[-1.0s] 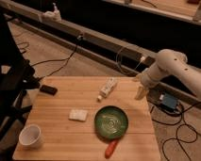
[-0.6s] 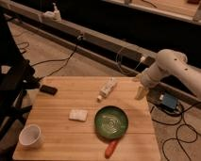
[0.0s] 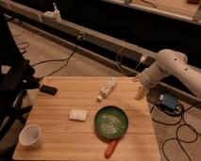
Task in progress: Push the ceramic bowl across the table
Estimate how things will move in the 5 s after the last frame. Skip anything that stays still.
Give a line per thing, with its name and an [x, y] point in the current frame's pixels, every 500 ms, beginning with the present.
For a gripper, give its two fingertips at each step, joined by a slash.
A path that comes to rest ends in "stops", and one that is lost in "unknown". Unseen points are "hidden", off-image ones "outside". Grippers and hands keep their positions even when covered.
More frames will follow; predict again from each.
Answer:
green ceramic bowl: [111, 123] [111, 123] [111, 123] [111, 123] [111, 123] [111, 123] [111, 123] [104, 124] [94, 126] [88, 127] [81, 130]
white rectangular packet: [78, 115] [78, 115] [78, 115] [78, 115] [78, 115] [78, 115] [78, 115] [78, 115] [76, 115] [73, 114] [70, 114]
robot's right gripper: [136, 99]/[134, 82] [136, 99]/[134, 82] [135, 94]/[134, 88] [132, 99]/[131, 98] [133, 105]/[133, 104] [135, 111]/[135, 110] [130, 120]/[130, 119] [122, 121]/[122, 120] [114, 122]/[113, 121] [108, 122]/[107, 121] [100, 122]/[99, 121]

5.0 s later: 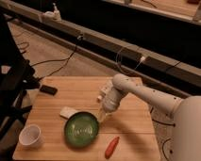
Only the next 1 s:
robot's right gripper: [100, 122]/[99, 121] [98, 122]/[97, 121] [95, 121]/[94, 120]

